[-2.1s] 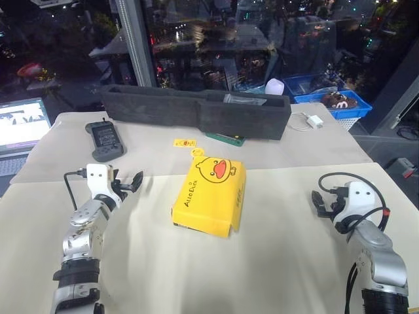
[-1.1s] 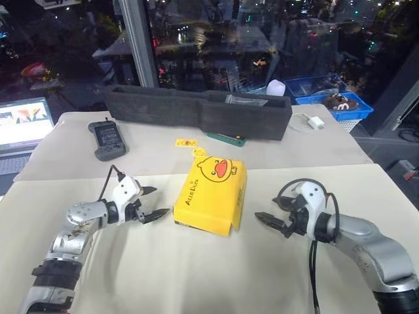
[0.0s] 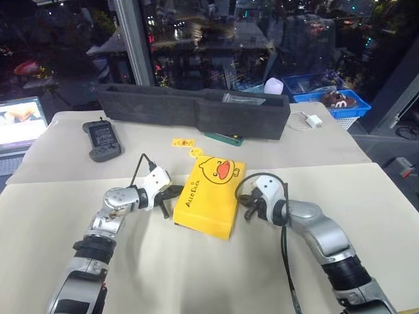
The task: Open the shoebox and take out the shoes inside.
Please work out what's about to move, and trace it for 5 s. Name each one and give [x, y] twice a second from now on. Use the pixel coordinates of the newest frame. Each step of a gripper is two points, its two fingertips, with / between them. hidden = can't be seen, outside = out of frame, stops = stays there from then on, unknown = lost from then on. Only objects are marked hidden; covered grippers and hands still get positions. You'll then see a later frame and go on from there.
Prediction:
yellow-lidded shoebox: [209, 197] [208, 212] [202, 224] [201, 226] [212, 221] [210, 222] stops
left gripper: [185, 190]/[184, 187] [178, 218]/[177, 215] [176, 209]/[174, 206] [168, 220]/[167, 217] [175, 229]/[173, 227] [152, 237]/[151, 234] [147, 250]/[146, 247] [148, 254]/[147, 251] [148, 255]/[147, 253] stops
right gripper: [236, 199]/[238, 196] [229, 201]/[230, 198] [231, 230]/[233, 226] [239, 208]/[241, 205] [232, 195]/[234, 192] [250, 208]/[252, 206] [257, 216]/[259, 213] [253, 223]/[254, 215] [250, 228]/[252, 213] [249, 228]/[250, 218] [236, 219]/[236, 215]

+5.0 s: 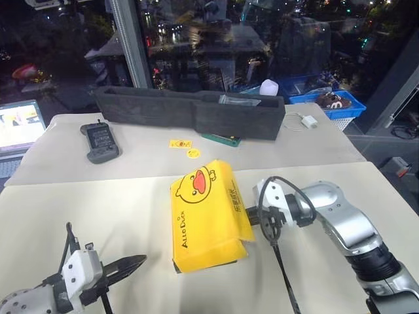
yellow-lidded shoebox: [208, 221] [201, 220] [196, 223] [194, 226] [194, 226] [194, 226] [195, 226] [200, 224] [200, 217] [208, 206] [202, 211]
green shoe with white sole: hidden hidden [205, 226] [202, 227] [202, 227] [203, 227] [206, 227] [210, 224] [209, 217] [219, 207] [211, 210]
green shoe with white sole: hidden hidden [189, 221] [186, 221] [186, 221] [186, 221] [187, 221] [192, 217] [194, 209] [201, 198] [196, 202]
left gripper: [147, 258]/[145, 255] [139, 267]/[137, 265] [130, 291]/[129, 289] [131, 272]/[129, 269] [127, 225]/[125, 221] [127, 236]/[125, 232] [131, 233]/[129, 229] [134, 232]/[132, 229] [135, 230]/[133, 227] [137, 228]/[135, 224] [138, 228]/[136, 225]
right gripper: [236, 219]/[236, 215] [203, 200]/[203, 196] [155, 206]/[155, 203] [147, 204]/[147, 201] [213, 208]/[212, 200] [218, 230]/[209, 205] [219, 234]/[200, 210] [215, 231]/[201, 218] [216, 227]/[210, 220] [225, 215]/[219, 209] [218, 218]/[213, 213]

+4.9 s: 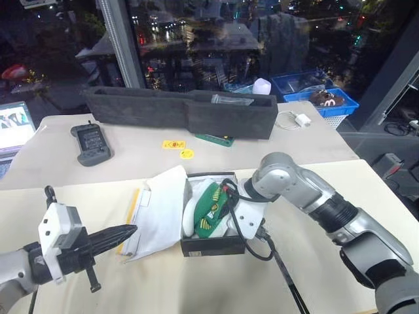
yellow-lidded shoebox: [208, 214] [194, 210] [201, 218] [206, 221] [206, 221] [199, 219] [196, 204] [204, 209] [200, 203] [194, 204] [194, 209]
green shoe with white sole: [215, 211] [204, 210] [209, 218] [214, 223] [214, 223] [207, 218] [204, 201] [212, 209] [209, 203] [209, 196] [236, 186]
green shoe with white sole: [200, 206] [192, 200] [196, 209] [199, 213] [198, 213] [191, 210] [189, 192] [200, 199] [195, 195] [190, 194] [196, 202]
left gripper: [137, 228]/[136, 225] [138, 229]/[136, 226] [138, 230]/[136, 227] [138, 230]/[136, 228] [138, 230]/[136, 227] [138, 228]/[136, 225] [139, 227]/[137, 223] [139, 226]/[137, 223] [138, 227]/[137, 224] [140, 225]/[138, 221] [144, 217]/[143, 214]
right gripper: [223, 221]/[218, 217] [210, 216]/[205, 211] [217, 224]/[211, 219] [220, 224]/[214, 217] [220, 223]/[215, 217] [218, 221]/[214, 217] [219, 204]/[215, 198] [225, 213]/[220, 209] [221, 208]/[217, 203] [224, 201]/[220, 195] [245, 190]/[243, 184]

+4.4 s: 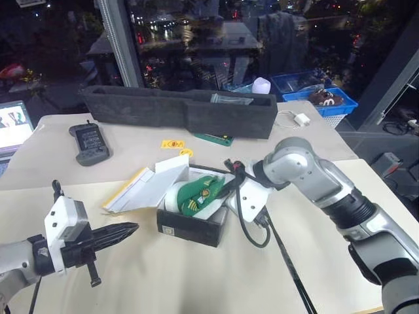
yellow-lidded shoebox: [194, 203] [194, 208] [195, 213] [195, 217] stops
green shoe with white sole: [204, 198] [230, 188] [257, 178] [284, 173] [289, 185] [285, 187] [288, 187] hidden hidden [289, 187] [289, 187]
green shoe with white sole: [189, 192] [194, 201] [200, 209] [205, 215] [205, 215] [205, 215] [205, 215] [205, 215] [205, 215] [201, 205] [214, 177]
left gripper: [139, 226]/[137, 223] [143, 218]/[142, 215] [148, 210]/[146, 207] [155, 201]/[154, 198] [163, 197]/[161, 193] [165, 196]/[163, 193] [155, 195]/[153, 192] stops
right gripper: [219, 203]/[215, 198] [241, 192]/[239, 186] [263, 182]/[262, 175] [286, 178]/[286, 170] [290, 192]/[291, 186] [269, 167]/[273, 145] [231, 201]/[219, 179] [217, 224]/[198, 210] [216, 226]/[198, 215] [211, 210]/[196, 203] [223, 182]/[210, 173]

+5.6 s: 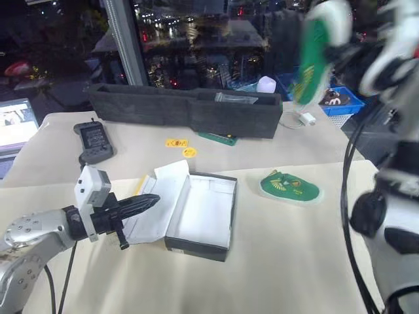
yellow-lidded shoebox: [197, 217] [197, 217] [197, 217] [191, 217] [177, 218] [175, 218] [184, 217] [193, 217] [197, 217] stops
green shoe with white sole: [289, 187] [286, 187] [285, 186] [278, 185] [260, 180] [255, 178] [266, 181] [278, 183] [282, 184] stops
green shoe with white sole: [319, 54] [322, 134] [364, 170] [328, 206] [276, 208] [267, 208] [279, 215] [291, 222] [296, 225] stops
left gripper: [160, 198]/[158, 195] [163, 198]/[161, 195] [164, 199]/[162, 196] [166, 199]/[164, 196] [167, 198]/[166, 195] [159, 195]/[157, 192] [139, 185]/[137, 183] [119, 175]/[116, 173] [96, 182]/[93, 180] [84, 193]/[82, 191] [85, 194]/[83, 192]
right gripper: [329, 65]/[325, 51] [331, 147]/[329, 136] [379, 179]/[374, 171] [340, 213]/[333, 205] [283, 217]/[279, 205] [271, 210]/[269, 198] [279, 199]/[287, 190] [288, 187]/[305, 182] [295, 190]/[317, 183] [296, 192]/[319, 183] [293, 192]/[316, 184]

